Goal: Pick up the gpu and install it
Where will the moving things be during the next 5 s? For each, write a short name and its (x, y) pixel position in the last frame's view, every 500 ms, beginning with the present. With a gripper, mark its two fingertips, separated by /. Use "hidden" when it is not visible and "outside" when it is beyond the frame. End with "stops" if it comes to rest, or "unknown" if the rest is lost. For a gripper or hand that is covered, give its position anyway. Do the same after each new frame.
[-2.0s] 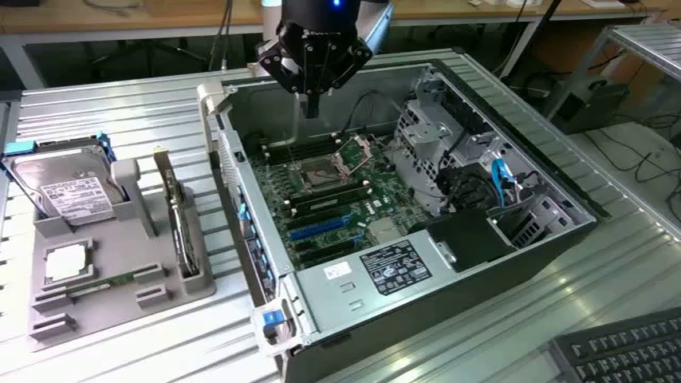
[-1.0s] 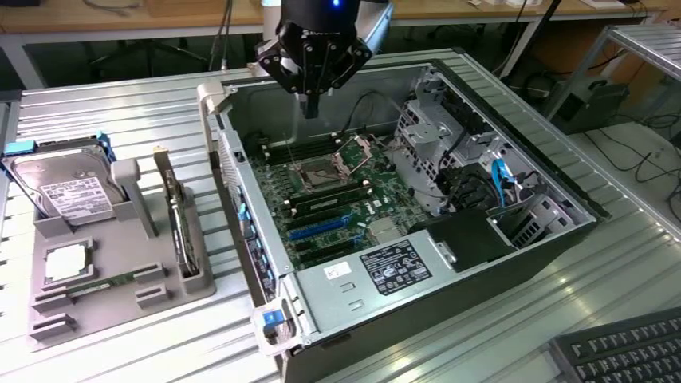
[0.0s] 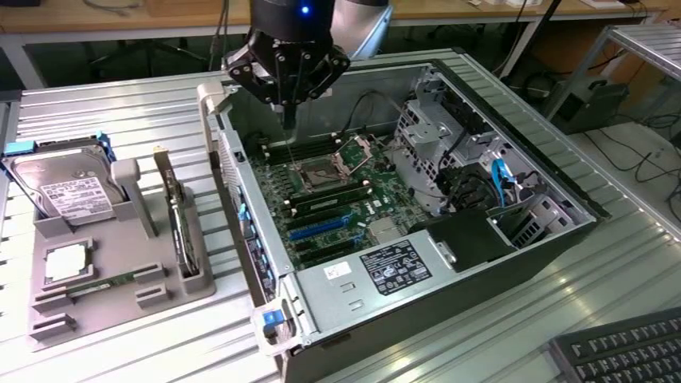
gripper: (288, 125)/(287, 125) (266, 132)/(265, 132) (247, 137)/(246, 137) (227, 145)/(227, 145) (206, 154)/(205, 154) (180, 166)/(179, 166) (171, 170)/(170, 170) (171, 170)/(170, 170) (171, 170)/(170, 170) (174, 170)/(166, 171) (182, 171)/(157, 175)

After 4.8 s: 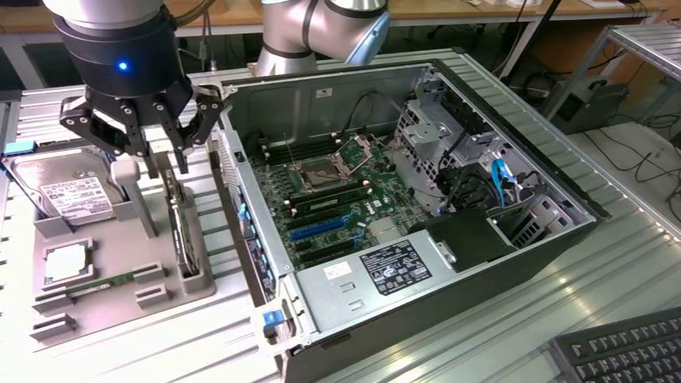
gripper: (180, 169)/(161, 173) (177, 176)/(152, 181) (175, 183)/(150, 188) (176, 189)/(152, 193) (178, 195)/(154, 199) (180, 201)/(156, 205) (182, 206)/(158, 210) (184, 212)/(161, 216) (185, 217)/(162, 221) (187, 222)/(165, 226) (188, 225)/(167, 229)

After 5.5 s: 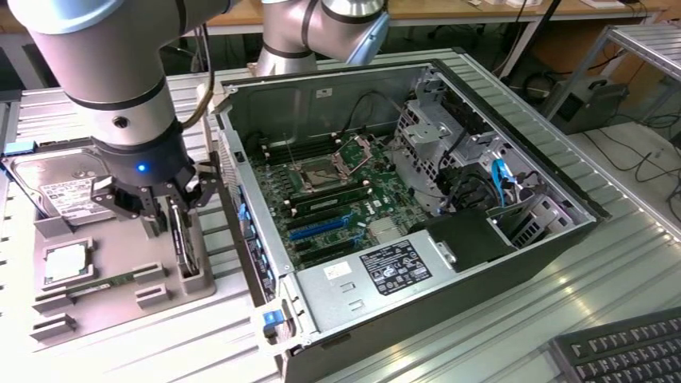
graphics card: (179, 218) (179, 218) (179, 218) (179, 218) (178, 220) (178, 220) (178, 220) (177, 219) (175, 215) (172, 210) (170, 206)

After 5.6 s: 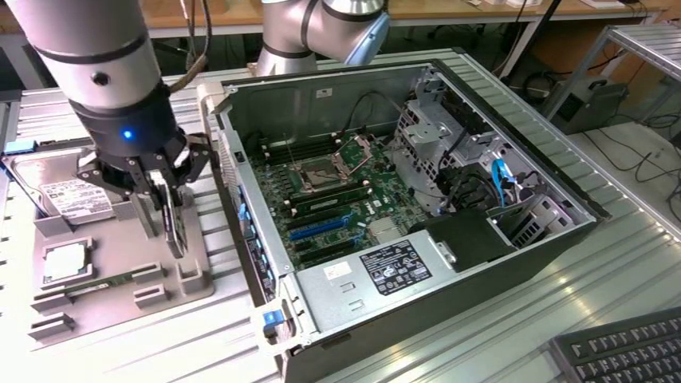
graphics card: (167, 200) (165, 187) (162, 173) (162, 160) (168, 146) (189, 131) (211, 120) (234, 115) (253, 117) (271, 119) (289, 120)
gripper: (178, 204)/(164, 208) (173, 188)/(158, 191) (171, 174)/(155, 178) (170, 160)/(154, 164) (175, 148)/(158, 151) (195, 128)/(177, 131) (219, 120)/(201, 122) (238, 115)/(222, 118) (257, 112)/(241, 114) (275, 110)/(260, 111) (292, 110)/(278, 111)

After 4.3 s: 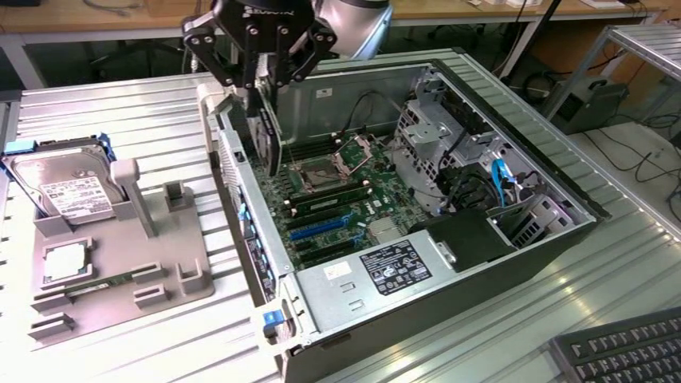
graphics card: (264, 118) (282, 120) (300, 121) (318, 123) (333, 125) (345, 130) (356, 134) (368, 139) stops
gripper: (268, 110)/(253, 112) (285, 109)/(270, 111) (303, 111)/(289, 112) (322, 113)/(308, 114) (339, 117)/(327, 119) (357, 122)/(345, 124) (377, 132)/(365, 134) (382, 135)/(371, 137) stops

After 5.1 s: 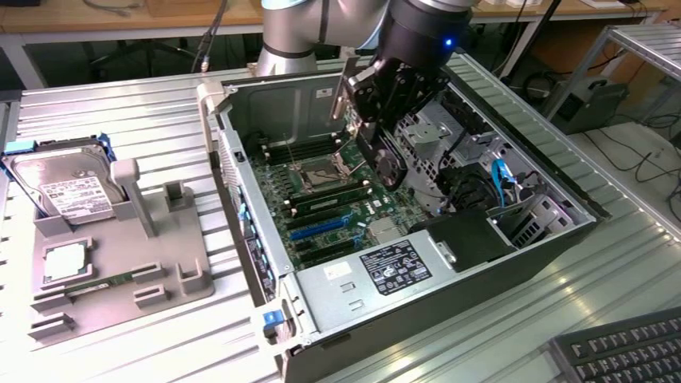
graphics card: (372, 140) (371, 140) (369, 140) (367, 141) (365, 141) (363, 142) (361, 143) (360, 145) (359, 147) stops
gripper: (382, 136)/(371, 139) (381, 137)/(371, 140) (380, 138)/(371, 142) (379, 139)/(370, 144) (378, 140)/(371, 145) (377, 141)/(371, 147) (376, 142)/(371, 149) (376, 143)/(372, 150) stops

